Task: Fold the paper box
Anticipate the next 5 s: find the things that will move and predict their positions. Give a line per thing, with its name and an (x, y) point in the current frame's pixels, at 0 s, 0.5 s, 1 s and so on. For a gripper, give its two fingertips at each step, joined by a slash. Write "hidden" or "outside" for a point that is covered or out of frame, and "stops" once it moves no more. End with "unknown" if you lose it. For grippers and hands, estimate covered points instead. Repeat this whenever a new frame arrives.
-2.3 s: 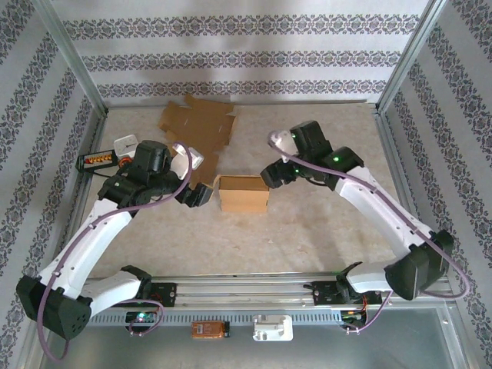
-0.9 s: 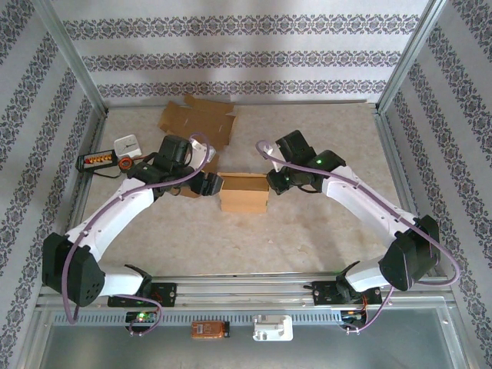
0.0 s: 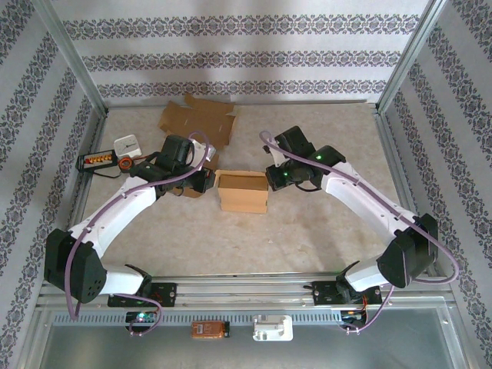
robot's left gripper: (215, 180)/(215, 180) (218, 180)/(218, 180) (219, 179)/(219, 179) (219, 179)/(219, 179) (222, 177)/(222, 177) (226, 177)/(226, 177) (224, 179)/(224, 179) (220, 182)/(220, 182) (215, 187)/(222, 188) (212, 179)/(221, 180) (218, 181)/(224, 179)

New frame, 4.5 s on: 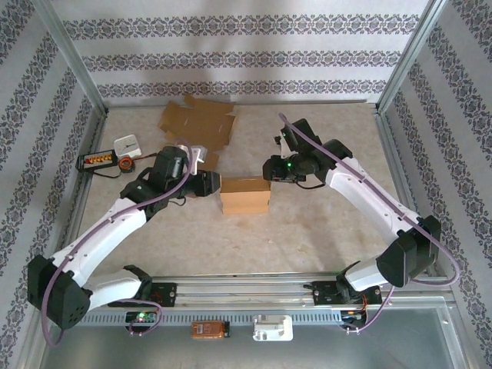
folded brown cardboard box: (245, 194) (247, 196) (247, 197) (247, 197) (246, 202) (246, 214) (246, 229) (255, 214) (285, 161) (293, 135) (291, 128)
robot's left gripper: (212, 179)/(221, 180) (218, 181)/(224, 179) (221, 188)/(223, 187) (216, 185)/(225, 182) (223, 193)/(226, 192) (209, 223)/(224, 219) (224, 238)/(241, 233) (234, 218)/(243, 216) (268, 160)/(276, 159) (274, 131)/(283, 128) (263, 134)/(283, 129)
robot's right gripper: (266, 175)/(275, 176) (268, 177)/(273, 177) (269, 186)/(273, 186) (268, 177)/(277, 177) (268, 187)/(275, 187) (273, 219)/(287, 218) (257, 233)/(272, 232) (265, 217)/(278, 220) (296, 158)/(309, 164) (302, 129)/(315, 136) (296, 120)/(317, 129)

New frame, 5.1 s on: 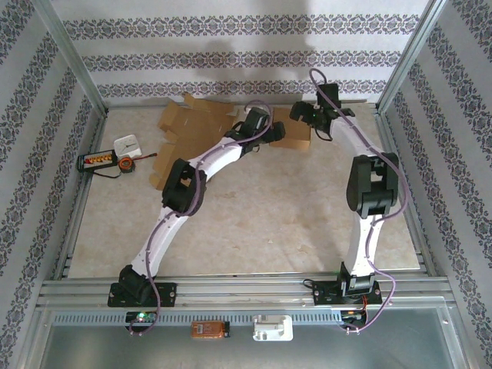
flat brown cardboard box blank: (192, 145) (192, 145) (192, 145) (210, 159) (228, 174) (242, 204) (245, 207) (244, 205) (244, 204) (247, 168) (254, 171)
robot's left gripper: (258, 134)/(279, 129) (205, 123)/(230, 116) (166, 188)/(191, 181) (161, 201)/(186, 193) (161, 194)/(188, 188) (160, 183)/(184, 177) (179, 201)/(190, 194) (176, 191)/(187, 183) (187, 187)/(190, 184) (194, 154)/(194, 154) (212, 151)/(212, 151)
robot's right gripper: (297, 114)/(319, 123) (264, 107)/(286, 114) (222, 124)/(243, 128) (232, 137)/(234, 137) (248, 134)/(248, 134) (260, 171)/(260, 170) (260, 165)/(260, 165) (260, 166)/(260, 166) (260, 166)/(260, 165) (254, 161)/(266, 146) (253, 148)/(259, 119)

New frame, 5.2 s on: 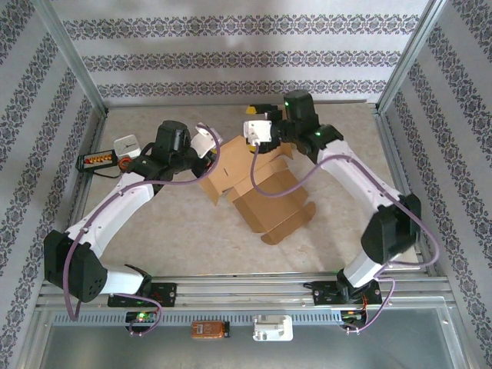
flat brown cardboard box blank: (258, 181) (249, 182) (232, 181) (225, 177) (223, 191) (224, 199) (228, 200) (228, 200) (228, 200) (230, 199) (241, 195)
robot's left gripper: (217, 153)/(217, 153) (214, 153)/(214, 154) (194, 132)/(212, 141) (189, 133)/(196, 128) (210, 140)/(215, 136) (217, 147)/(219, 145) (231, 152)/(233, 151) (218, 154)/(223, 151) (217, 176)/(224, 175) (214, 181)/(222, 180) (208, 173)/(217, 172)
robot's right gripper: (248, 142)/(248, 115) (240, 141)/(239, 136) (240, 136)/(240, 134) (261, 146)/(262, 145) (255, 161)/(256, 159) (250, 158)/(251, 156) (250, 157)/(251, 155) (258, 153)/(275, 139) (272, 168)/(290, 165) (268, 173)/(277, 171) (268, 161)/(269, 160)

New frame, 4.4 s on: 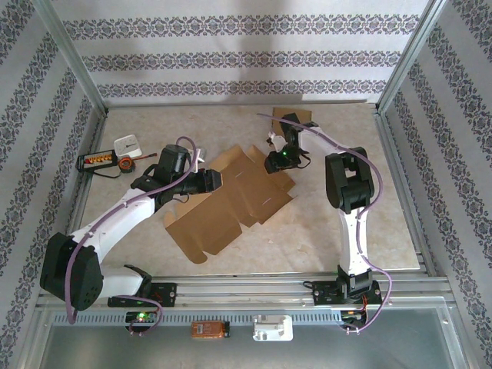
flat brown cardboard box blank: (228, 200) (239, 196) (249, 191) (249, 178) (248, 175) (249, 175) (249, 174) (251, 174) (252, 174) stops
robot's left gripper: (215, 181)/(222, 181) (211, 176)/(219, 175) (203, 162)/(209, 159) (214, 154)/(218, 151) (206, 134)/(209, 131) (227, 144)/(229, 142) (225, 146)/(227, 144) (216, 166)/(227, 167) (219, 160)/(233, 163) (225, 167)/(232, 167) (232, 165)/(239, 165)
robot's right gripper: (269, 172)/(279, 170) (270, 167)/(271, 167) (260, 151)/(260, 151) (249, 137)/(249, 136) (249, 138)/(249, 138) (250, 138)/(250, 138) (252, 137)/(252, 137) (257, 137)/(257, 137) (257, 138)/(257, 138) (259, 143)/(259, 143) (262, 143)/(262, 142)

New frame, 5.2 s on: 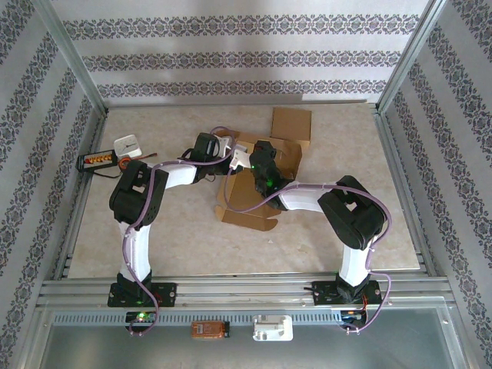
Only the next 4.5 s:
flat brown cardboard box blank: (253, 178) (255, 180) (256, 182) (256, 183) (258, 185) (263, 186) (268, 187) (271, 177) (273, 168) (271, 173)
robot's left gripper: (236, 165)/(242, 165) (238, 168)/(245, 168) (211, 142)/(222, 144) (215, 149)/(224, 150) (221, 159)/(221, 159) (232, 167)/(232, 167) (236, 171)/(236, 171) (231, 161)/(231, 161) (232, 154)/(232, 154) (234, 154)/(234, 154)
robot's right gripper: (262, 143)/(262, 142) (263, 143)/(263, 143) (267, 144)/(267, 144) (267, 144)/(267, 144) (267, 143)/(267, 142) (270, 141)/(270, 141) (271, 143)/(271, 143) (264, 159)/(273, 144) (275, 107)/(302, 100) (276, 121)/(297, 123)

